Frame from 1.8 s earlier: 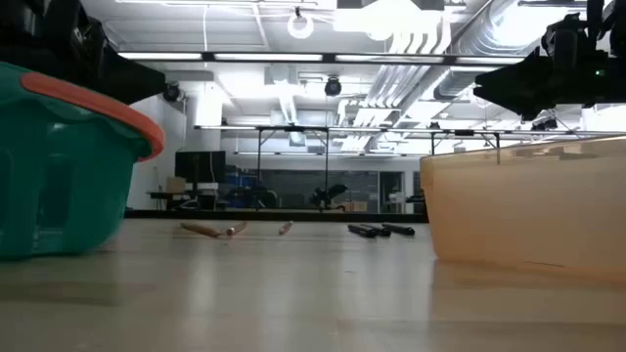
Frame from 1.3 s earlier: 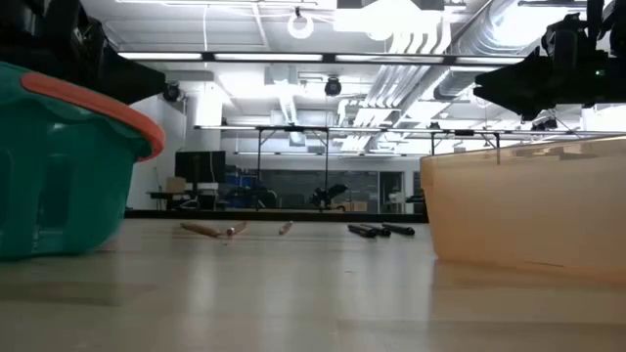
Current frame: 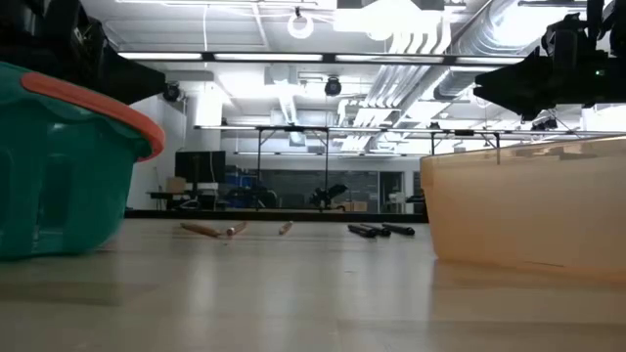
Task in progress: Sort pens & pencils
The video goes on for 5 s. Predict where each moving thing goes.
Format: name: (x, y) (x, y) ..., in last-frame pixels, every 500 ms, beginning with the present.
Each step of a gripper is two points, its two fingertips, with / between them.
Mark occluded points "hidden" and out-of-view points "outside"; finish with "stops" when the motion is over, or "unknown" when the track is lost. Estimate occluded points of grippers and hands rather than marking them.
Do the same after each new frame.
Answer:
robot's right gripper: (477, 77)/(474, 88) (477, 77)/(474, 88) (478, 70)/(475, 81) (483, 40)/(485, 53) (449, 90)/(456, 98) (414, 143)/(425, 150) (389, 190)/(403, 194) (382, 214)/(397, 216) (383, 221)/(397, 223) (383, 225)/(395, 226) (386, 235)/(394, 235)

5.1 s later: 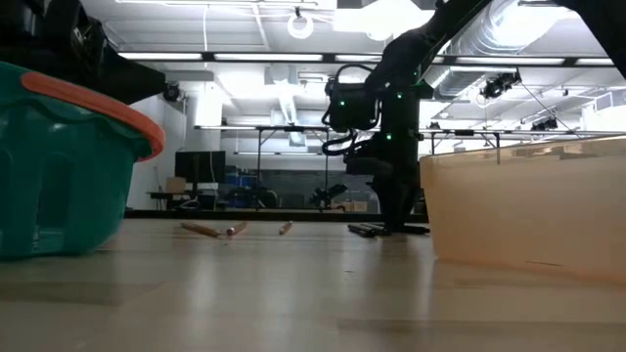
black pen: (403, 229) (403, 210) (402, 153) (403, 108) hidden hidden hidden hidden hidden hidden hidden
robot's right gripper: (389, 236)/(393, 236) (404, 224)/(404, 224) (393, 157)/(393, 157) (431, 97)/(431, 97) (570, 106)/(570, 106) (619, 222)/(619, 222) outside (452, 112)/(459, 122) (369, 174)/(382, 179) (369, 226)/(384, 226) (368, 237)/(380, 236)

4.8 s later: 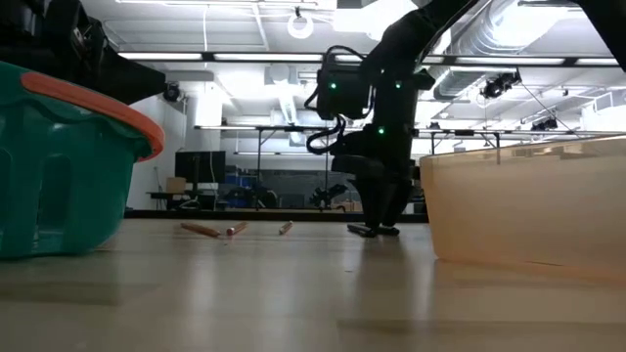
black pen: (379, 230) (382, 230) (385, 226) (382, 155) (437, 110) (504, 75) (572, 50) hidden hidden (562, 260) (562, 260)
robot's right gripper: (367, 232)/(381, 231) (372, 237)/(377, 237) (383, 227)/(383, 227) (388, 157)/(388, 157) (449, 115)/(449, 115) (518, 81)/(518, 81) (584, 53)/(584, 53) outside outside outside outside

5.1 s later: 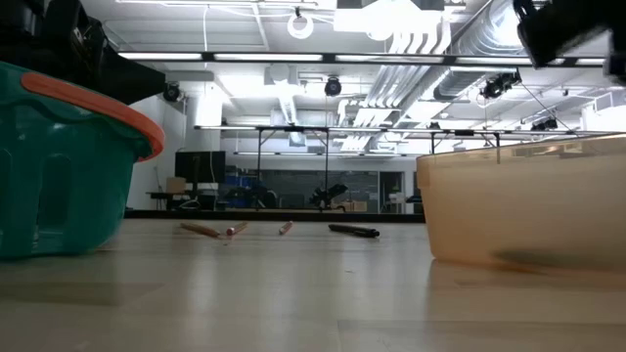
robot's right gripper: outside outside/(491, 16) outside outside outside outside outside (344, 27)/(348, 39) (339, 125)/(347, 131) (340, 190)/(350, 192) (335, 221)/(346, 221)

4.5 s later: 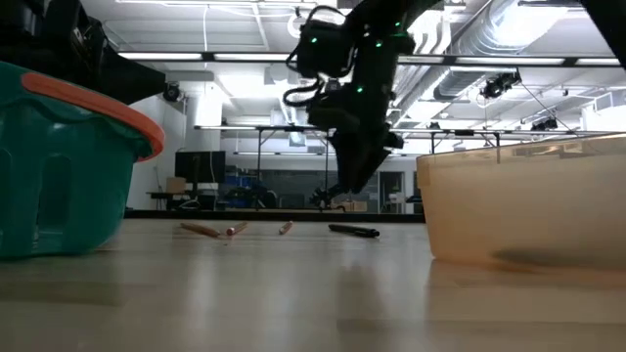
black pen: (354, 231) (354, 231) (354, 231) (357, 231) (357, 230) (364, 211) (382, 156) (426, 104) (515, 112) hidden hidden
robot's right gripper: (340, 190)/(350, 192) (335, 221)/(346, 221) (340, 227)/(351, 226) (343, 242)/(354, 241) (351, 246)/(353, 246) (358, 223)/(358, 223) (366, 159)/(366, 159) (401, 105)/(401, 106) (485, 109)/(485, 109) (590, 169)/(590, 169) (618, 252)/(616, 251)

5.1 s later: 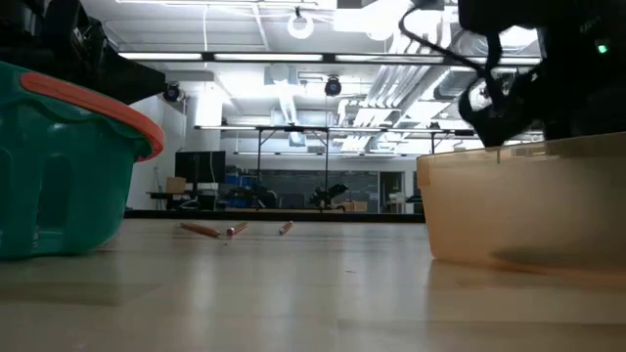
robot's right gripper: (622, 256)/(619, 253) (567, 178)/(558, 179) (459, 6)/(451, 23) (447, 13)/(441, 22) (455, 44)/(452, 50) (455, 128)/(459, 138) (463, 184)/(476, 192) (466, 201)/(482, 203) (474, 225)/(490, 225) (471, 235)/(487, 236) (461, 236)/(476, 236)

